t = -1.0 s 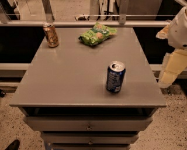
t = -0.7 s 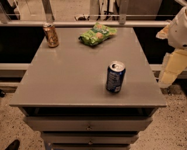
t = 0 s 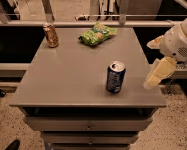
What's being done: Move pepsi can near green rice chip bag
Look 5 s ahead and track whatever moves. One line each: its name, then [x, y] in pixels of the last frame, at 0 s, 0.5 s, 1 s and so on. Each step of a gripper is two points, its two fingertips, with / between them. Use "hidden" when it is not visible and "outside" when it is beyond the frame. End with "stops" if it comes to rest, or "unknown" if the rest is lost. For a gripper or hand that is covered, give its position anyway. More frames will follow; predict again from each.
blue pepsi can: [115, 77] [115, 77] [115, 77] [115, 77] [116, 74] [124, 64] [128, 57] [126, 50] [123, 37] [117, 30] [113, 30]
robot gripper: [147, 86]/[148, 45] [130, 86]/[135, 49] [116, 86]/[122, 51] [109, 84]/[116, 57] [107, 78]/[112, 62] [115, 66]/[120, 51] [120, 57]/[124, 43] [119, 50]/[124, 36] [116, 36]/[122, 24] [111, 29]/[116, 18] [107, 28]/[112, 19]

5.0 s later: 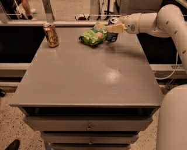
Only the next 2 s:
blue pepsi can: [113, 30] [111, 31] [110, 32] [112, 34] [113, 35]
robot gripper: [107, 28]/[112, 19] [105, 29]/[110, 20] [104, 30]/[109, 21] [105, 34]/[113, 22] [109, 37]/[122, 20]

